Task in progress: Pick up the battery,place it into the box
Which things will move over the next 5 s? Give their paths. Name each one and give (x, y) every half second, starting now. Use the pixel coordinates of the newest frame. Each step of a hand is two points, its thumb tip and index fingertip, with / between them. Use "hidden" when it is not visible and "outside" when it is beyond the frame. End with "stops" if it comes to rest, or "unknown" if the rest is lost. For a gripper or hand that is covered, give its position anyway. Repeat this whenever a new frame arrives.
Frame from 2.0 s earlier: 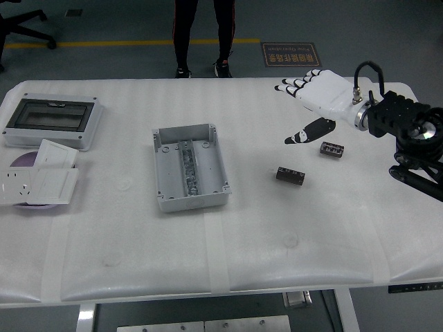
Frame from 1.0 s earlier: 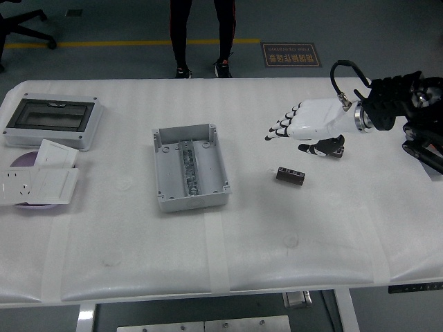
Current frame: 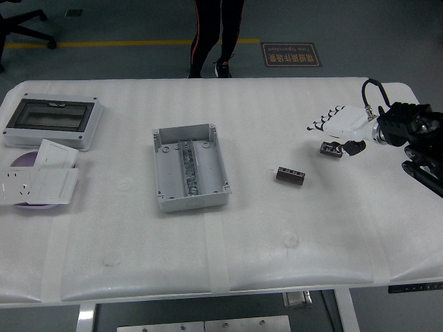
white five-fingered robot hand: (332, 144)/(307, 129) (342, 159)/(329, 127) (331, 147)/(338, 107) (315, 147)/(333, 111) (299, 126)/(327, 102) (318, 90)/(351, 81) (322, 91)/(353, 87) (332, 76)/(361, 77) (337, 78)/(368, 76) (332, 89)/(362, 82) (318, 119)/(340, 97)
gloved human hand on the left: outside outside (277, 5)/(268, 10) (285, 24)/(272, 35) (302, 31)/(290, 41) (298, 21)/(293, 30) (243, 23)/(232, 36) (284, 13)/(267, 29) (299, 20)/(289, 30) (278, 22)/(268, 32) (261, 26)/(247, 36)
gloved human hand on the right: outside outside (280, 6)/(285, 17) (304, 23)/(284, 32) (324, 34)/(305, 36) (302, 8)/(307, 15) (318, 17)/(309, 26) (315, 12)/(309, 22) (306, 11)/(302, 21) (306, 9)/(306, 17) (321, 15)/(315, 23)

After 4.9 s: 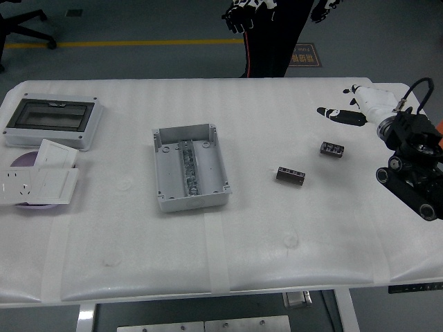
short black cylindrical battery: (332, 149) (332, 149) (332, 149) (332, 149) (332, 150) (332, 151) (330, 153) (326, 150) (297, 144) stops
white five-fingered robot hand: (317, 110)/(343, 91) (321, 154)/(325, 122) (319, 157)/(323, 126) (317, 161)/(322, 132) (316, 160)/(321, 137) (326, 157)/(329, 142) (323, 159)/(326, 145) (319, 155)/(322, 141) (293, 132)/(297, 123) (260, 118)/(264, 108) (274, 142)/(283, 123)
gloved human hand on the left: (254, 23)/(240, 32) (287, 41)/(272, 53) (311, 154)/(299, 178) (291, 117)/(274, 147) (235, 28)/(225, 39) outside outside outside outside outside outside
gloved human hand on the right: (320, 14)/(314, 21) (326, 19)/(321, 29) (320, 11)/(318, 20) (329, 18)/(324, 28) (340, 33)/(330, 44) (331, 19)/(324, 29) outside outside (310, 1)/(316, 5) (321, 4)/(317, 10) (317, 3)/(314, 9)

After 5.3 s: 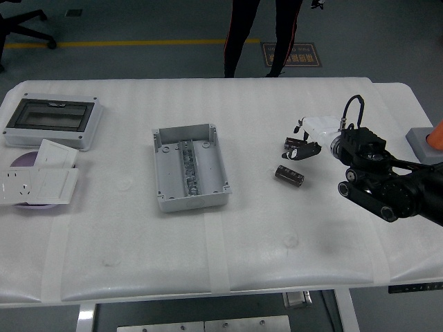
short black cylindrical battery: (296, 145) (296, 145) (296, 145) (294, 145) (292, 145) (283, 135) (240, 130) (192, 154) (186, 174) (185, 165) (186, 169)
white five-fingered robot hand: (282, 156)/(295, 132) (278, 157)/(292, 134) (289, 156)/(296, 140) (293, 152)/(294, 140) (292, 151)/(292, 140) (284, 142)/(283, 129) (242, 140)/(240, 123) (200, 157)/(198, 134) (206, 160)/(210, 126) (282, 167)/(298, 131) (280, 182)/(294, 148)

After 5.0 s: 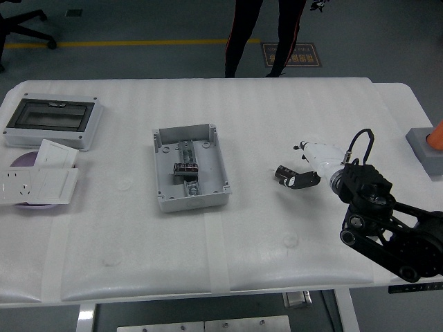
short black cylindrical battery: (186, 169) (186, 167) (186, 167) (186, 167) (186, 167) (186, 167) (186, 167) (186, 167) (186, 167) (187, 161) (188, 157)
long black cylindrical battery: (289, 176) (289, 176) (289, 176) (289, 176) (289, 175) (287, 170) (269, 160) (220, 146) (195, 167) (192, 180) (192, 181)
white five-fingered robot hand: (280, 182)/(294, 148) (275, 189)/(289, 160) (280, 186)/(291, 169) (284, 183)/(290, 170) (286, 183)/(289, 169) (285, 178)/(285, 164) (268, 169)/(268, 153) (220, 157)/(216, 137) (194, 169)/(191, 131) (204, 153)/(210, 106) (271, 110)/(290, 68)

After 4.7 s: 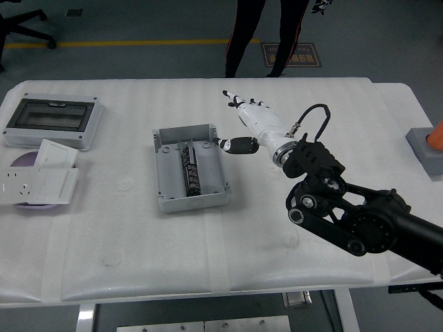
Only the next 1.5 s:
white five-fingered robot hand: (214, 140)/(224, 92) (309, 90)/(334, 52) (345, 86)/(370, 57) (322, 85)/(341, 62)
gloved human hand on the left: outside outside (225, 12)/(217, 24) (210, 22)/(204, 33)
gloved human hand on the right: (316, 6)/(312, 12) (320, 8)/(316, 17) (309, 15)/(305, 24) (311, 22)/(306, 33)

